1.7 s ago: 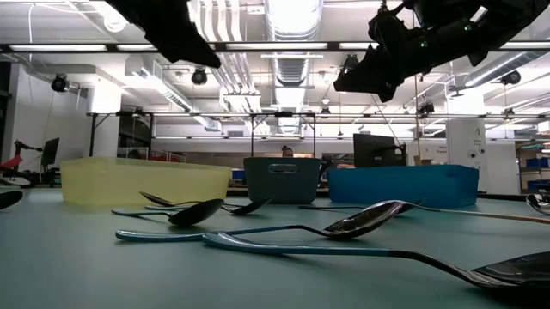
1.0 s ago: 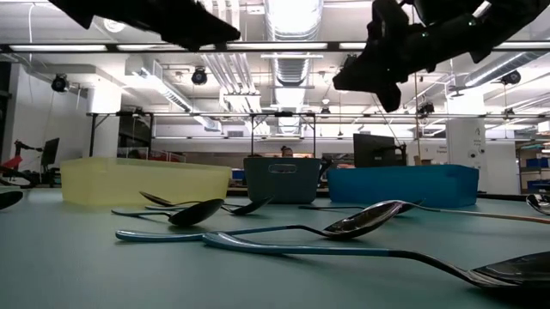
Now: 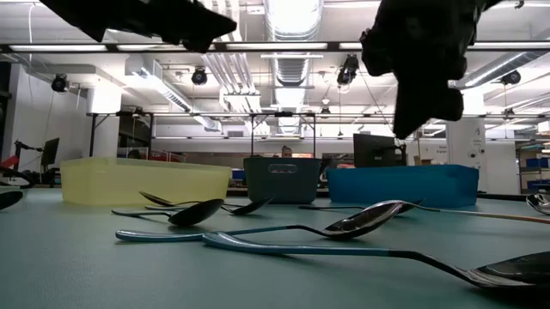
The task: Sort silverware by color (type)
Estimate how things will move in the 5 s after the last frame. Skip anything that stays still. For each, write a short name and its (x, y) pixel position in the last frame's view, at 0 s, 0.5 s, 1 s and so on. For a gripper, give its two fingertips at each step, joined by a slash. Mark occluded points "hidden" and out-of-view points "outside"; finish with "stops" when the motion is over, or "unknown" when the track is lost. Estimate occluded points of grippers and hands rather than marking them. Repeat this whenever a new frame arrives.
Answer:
orange-handled spoon: (454, 213) (454, 213) (454, 213) (454, 213) (454, 213) (454, 213) (452, 212) (444, 169) (367, 73) (331, 11) (328, 2)
robot's left gripper: (233, 28)/(231, 26) (235, 56)/(233, 55) (234, 58)/(233, 58) (234, 58)/(233, 58) (234, 58)/(233, 58) (234, 58)/(233, 57) (234, 58)/(233, 57) (237, 43)/(235, 42) outside outside outside
robot's right gripper: (401, 132)/(403, 135) (440, 155)/(441, 158) (452, 163)/(456, 170) (449, 172)/(446, 175) (451, 209)/(449, 208) (447, 227)/(445, 224) (446, 227)/(446, 227) (448, 179)/(448, 179) (317, 57)/(317, 57) outside outside

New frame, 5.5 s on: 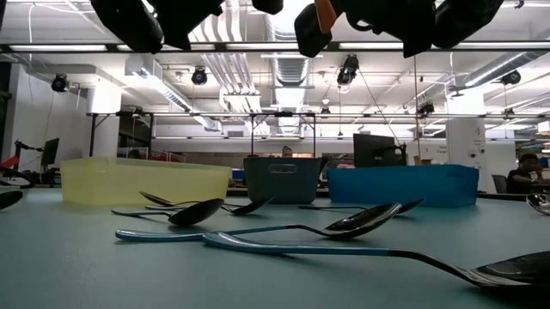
orange-handled spoon: (320, 2) (311, 1) (293, 10) (248, 53) (244, 73) (251, 80) (256, 84) (261, 88) (287, 99) (328, 116) (354, 131)
robot's left gripper: outside outside outside (242, 26)/(242, 26) (235, 49)/(235, 49) (244, 53)/(244, 53) (244, 52)/(244, 52) (243, 54)/(249, 47) (227, 28)/(234, 21) (213, 24)/(219, 20) (222, 20)/(218, 19)
robot's right gripper: outside outside outside (268, 24)/(267, 41) (248, 61)/(255, 66) (245, 80)/(254, 82) (248, 83)/(249, 83) (252, 88)/(253, 88) (281, 103)/(281, 103) (320, 125)/(320, 125) (370, 140)/(370, 140)

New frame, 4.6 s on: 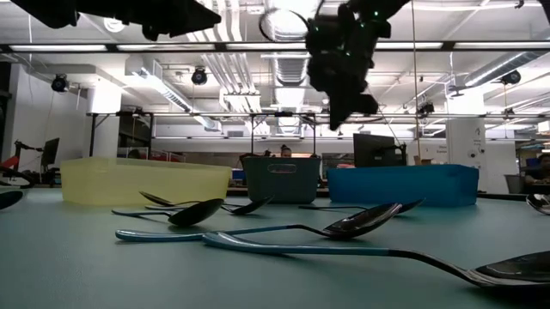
orange-handled spoon: (337, 119) (359, 134) (381, 148) (385, 156) (386, 162) hidden hidden hidden hidden hidden hidden
robot's right gripper: (334, 129)/(335, 129) (371, 141)/(372, 142) (380, 157)/(380, 157) (383, 165)/(383, 166) (383, 168)/(383, 168) (390, 186)/(391, 186) (403, 197)/(403, 197) stops

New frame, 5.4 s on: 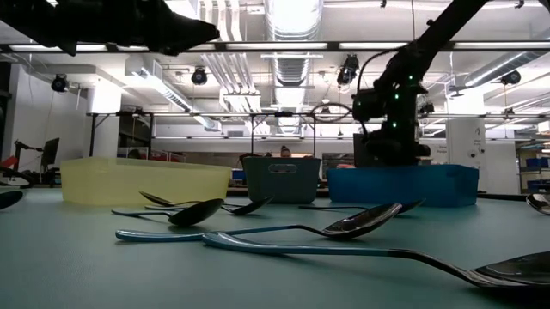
blue-handled spoon: (215, 207) (215, 207) (215, 207) (215, 207) (215, 207) (213, 207) (216, 197) (233, 174) (250, 151) (260, 134) (262, 131)
robot's left gripper: (218, 35)/(215, 31) (214, 81)/(211, 73) (222, 114)/(218, 106) (224, 162)/(220, 158) (217, 211)/(212, 213) (214, 216)/(212, 218) (216, 212)/(216, 212) (251, 162)/(251, 162) (265, 143)/(265, 143) (269, 132)/(269, 132) (266, 130)/(266, 130)
robot's right gripper: (394, 188)/(398, 188) (363, 131)/(365, 132) (351, 82)/(351, 85) (353, 68)/(352, 72) (363, 57)/(360, 61) (363, 58)/(360, 62) (363, 58)/(361, 62) (364, 59)/(361, 63) (367, 63)/(364, 67) (376, 68)/(373, 71) (381, 73)/(377, 76)

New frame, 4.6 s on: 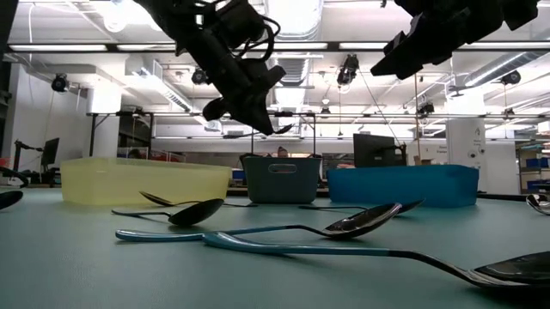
blue-handled spoon: (260, 133) (262, 130) (267, 132) (268, 139) (268, 147) (268, 151) hidden hidden hidden hidden hidden
robot's left gripper: (268, 132)/(268, 132) (267, 129)/(267, 129) (274, 130)/(274, 130) (274, 145)/(274, 145) (270, 150)/(270, 150) (269, 151)/(269, 151) (270, 152)/(271, 151) (271, 151)/(271, 151) (269, 152)/(270, 151) (258, 152)/(259, 152) (265, 145)/(268, 147)
robot's right gripper: (378, 69)/(374, 72) (381, 73)/(377, 76) (381, 73)/(377, 75) (381, 74)/(377, 77) (382, 75)/(378, 78) (382, 75)/(378, 78) (382, 76)/(378, 78) (382, 76)/(378, 78) (383, 77)/(379, 80) (377, 81)/(375, 83) (358, 58)/(357, 60)

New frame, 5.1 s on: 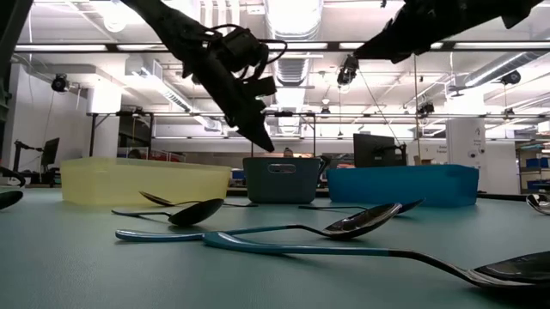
blue-handled spoon: hidden hidden hidden (241, 182) (240, 178) (247, 168) (261, 154) (279, 51) (253, 33) (246, 43) (247, 43)
gray plastic basket: (282, 180) (282, 180) (281, 180) (272, 176) (268, 174) (270, 176) (274, 180) stops
robot's left gripper: (268, 148)/(270, 149) (267, 159)/(269, 160) (262, 163)/(265, 164) (258, 187)/(261, 189) (258, 187)/(260, 189) (262, 184)/(262, 184) (276, 156)/(276, 156) (299, 41)/(299, 41) (264, 9)/(264, 9) (262, 27)/(262, 27) (263, 23)/(263, 23)
robot's right gripper: (356, 54)/(354, 56) (351, 55)/(350, 56) (351, 55)/(350, 56) (352, 58)/(351, 59) (352, 60)/(351, 61) (352, 60)/(351, 61) (352, 60)/(351, 61) (340, 52)/(339, 53) outside/(301, 8) outside/(264, 10) outside/(253, 2)

